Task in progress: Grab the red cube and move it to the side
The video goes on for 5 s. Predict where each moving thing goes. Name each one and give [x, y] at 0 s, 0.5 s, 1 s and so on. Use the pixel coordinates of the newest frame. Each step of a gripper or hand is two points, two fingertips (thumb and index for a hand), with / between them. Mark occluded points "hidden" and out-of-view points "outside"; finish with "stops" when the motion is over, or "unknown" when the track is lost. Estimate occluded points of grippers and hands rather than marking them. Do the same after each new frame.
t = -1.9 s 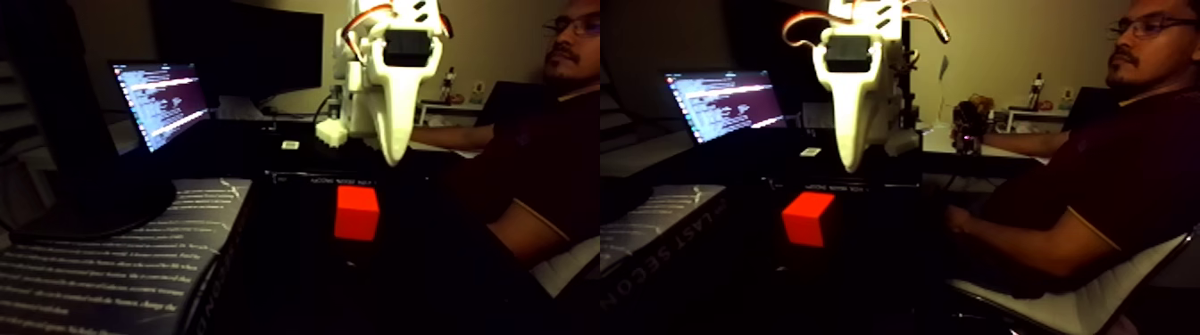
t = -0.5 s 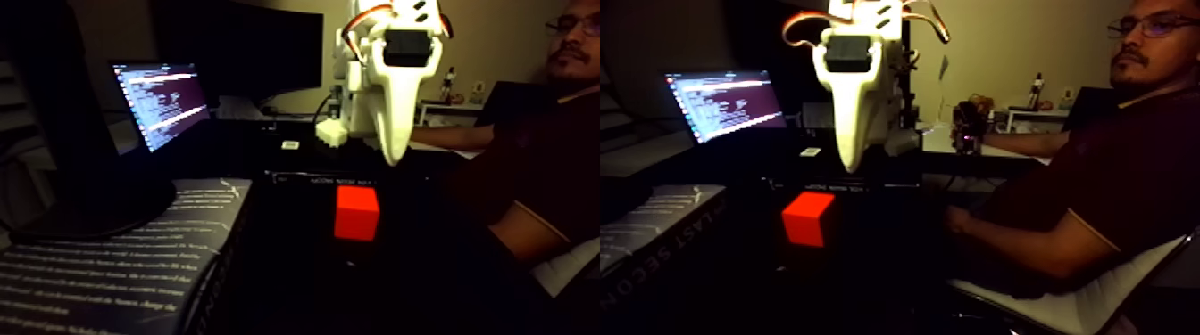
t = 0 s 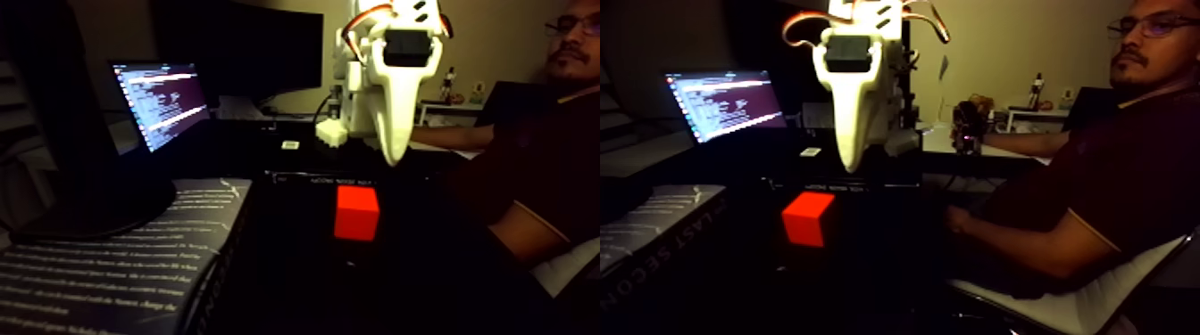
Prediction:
white robot gripper: [392, 157]/[397, 161] [392, 157]/[397, 161] [392, 157]/[397, 161] [389, 160]/[394, 164] [397, 125]/[442, 114] [372, 132]/[425, 136] [361, 120]/[428, 128] [356, 124]/[436, 132] [350, 142]/[438, 152] [340, 158]/[423, 173] [331, 174]/[411, 192]
operator's hand: outside outside [388, 127]/[379, 124] [390, 121]/[380, 117] [399, 109]/[387, 107] [403, 98]/[390, 93] [403, 92]/[390, 87] [401, 87]/[388, 83] [399, 83]/[385, 79] stops

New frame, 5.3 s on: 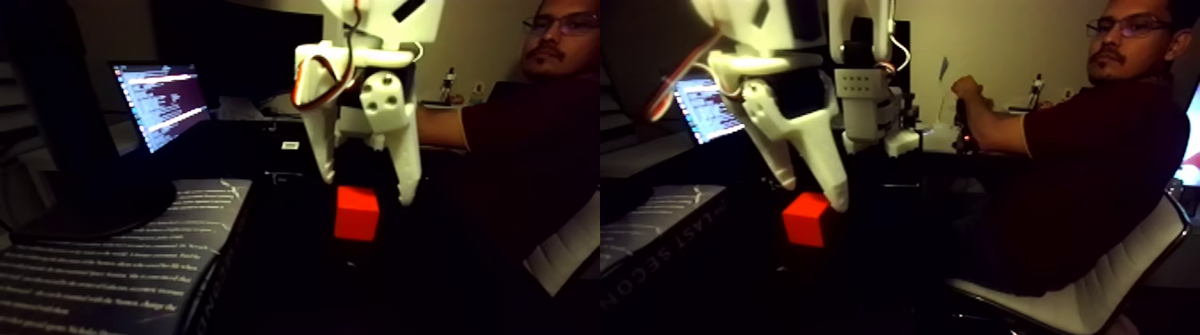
red cube: [356, 211] [356, 211] [356, 211] [350, 212] [343, 213] [344, 205] [356, 177] [354, 140] [287, 140] [225, 145] [194, 170]
white robot gripper: [328, 182]/[407, 202] [324, 190]/[402, 208] [321, 198]/[397, 213] [318, 203]/[385, 216] [316, 207]/[373, 218] [320, 200]/[371, 210] [333, 168]/[386, 184] [333, 127]/[386, 152] [280, 133]/[301, 154] [230, 144]/[224, 161] [196, 170]/[186, 187]

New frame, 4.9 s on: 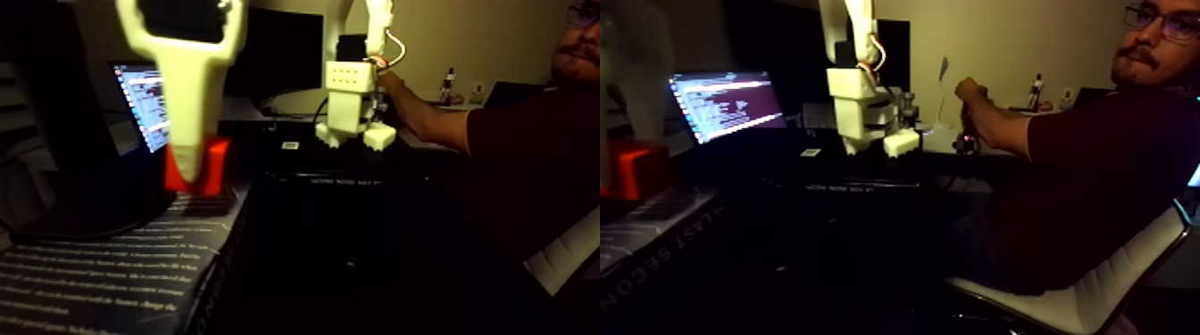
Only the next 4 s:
red cube: [197, 165] [191, 184] stops
white robot gripper: [199, 165]/[189, 182] [193, 184]/[183, 201] [199, 189]/[183, 218] [208, 165]/[187, 204] [231, 101]/[217, 125] [323, 100]/[344, 107] [386, 142]/[396, 143] [392, 164]/[397, 168] [384, 161]/[390, 165]
operator's hand: [388, 75]/[377, 73] [386, 75]/[375, 73] [386, 74]/[374, 72] [387, 75]/[374, 72] [390, 79]/[377, 75] [396, 86]/[385, 83] [398, 110]/[387, 107] [393, 126]/[382, 122] [392, 127]/[381, 124]

